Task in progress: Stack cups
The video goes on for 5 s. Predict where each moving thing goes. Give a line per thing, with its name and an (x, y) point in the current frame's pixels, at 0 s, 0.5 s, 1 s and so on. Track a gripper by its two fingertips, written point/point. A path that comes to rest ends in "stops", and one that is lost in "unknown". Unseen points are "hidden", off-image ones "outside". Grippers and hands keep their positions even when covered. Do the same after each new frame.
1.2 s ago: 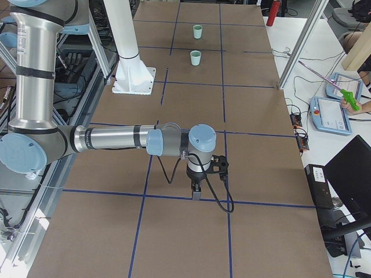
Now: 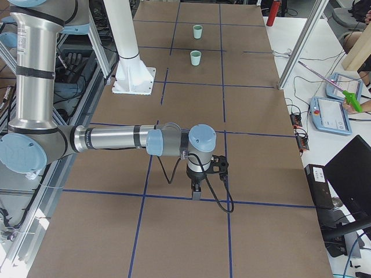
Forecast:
mint green cup: (198, 32) (198, 32) (198, 32) (198, 32) (198, 32) (199, 31) (200, 29) (202, 24) (205, 19) (201, 33) (198, 44)
right gripper: outside outside (204, 20)/(204, 17) (201, 25)/(201, 23) (199, 28)/(199, 26) (199, 28)/(199, 26) (200, 26)/(200, 24) (202, 20)/(202, 19) (204, 15)/(204, 14) (200, 29)/(200, 28) (197, 40)/(197, 39)

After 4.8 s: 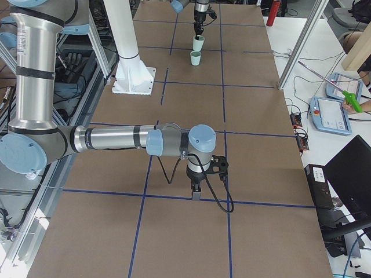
mint green cup: (198, 43) (198, 46) (198, 48) (197, 51) (196, 54) stops
right gripper: (197, 39)/(197, 38) (197, 42)/(197, 40) (200, 40)/(200, 38) (206, 33)/(206, 31) (211, 26)/(211, 23) (214, 23)/(214, 20) outside outside outside outside outside

